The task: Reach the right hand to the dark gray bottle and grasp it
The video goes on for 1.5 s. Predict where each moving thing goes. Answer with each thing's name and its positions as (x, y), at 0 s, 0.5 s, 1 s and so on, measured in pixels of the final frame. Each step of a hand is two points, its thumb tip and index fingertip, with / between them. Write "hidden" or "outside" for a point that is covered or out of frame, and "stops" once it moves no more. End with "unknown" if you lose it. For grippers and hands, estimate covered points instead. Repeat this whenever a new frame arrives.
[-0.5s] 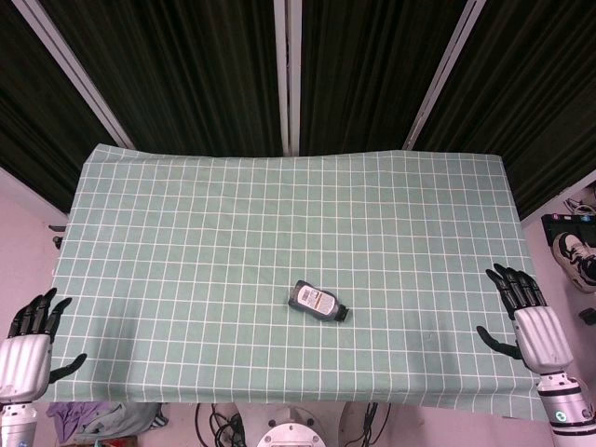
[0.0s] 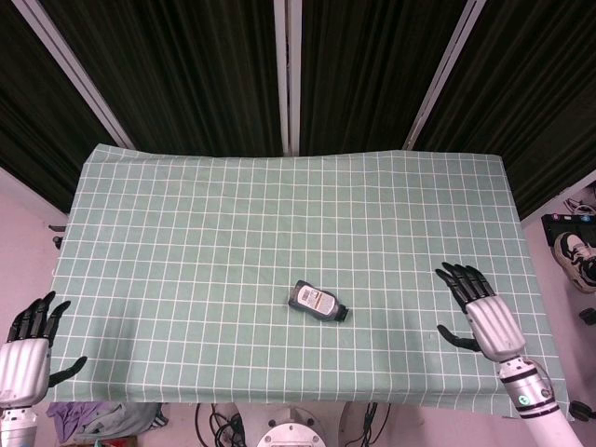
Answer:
left robot hand: (86, 359)/(70, 302) (77, 369)/(57, 314) stops
right robot hand: (439, 326)/(436, 270) (326, 334)/(305, 277) (303, 313)/(286, 265) (303, 308)/(284, 275)

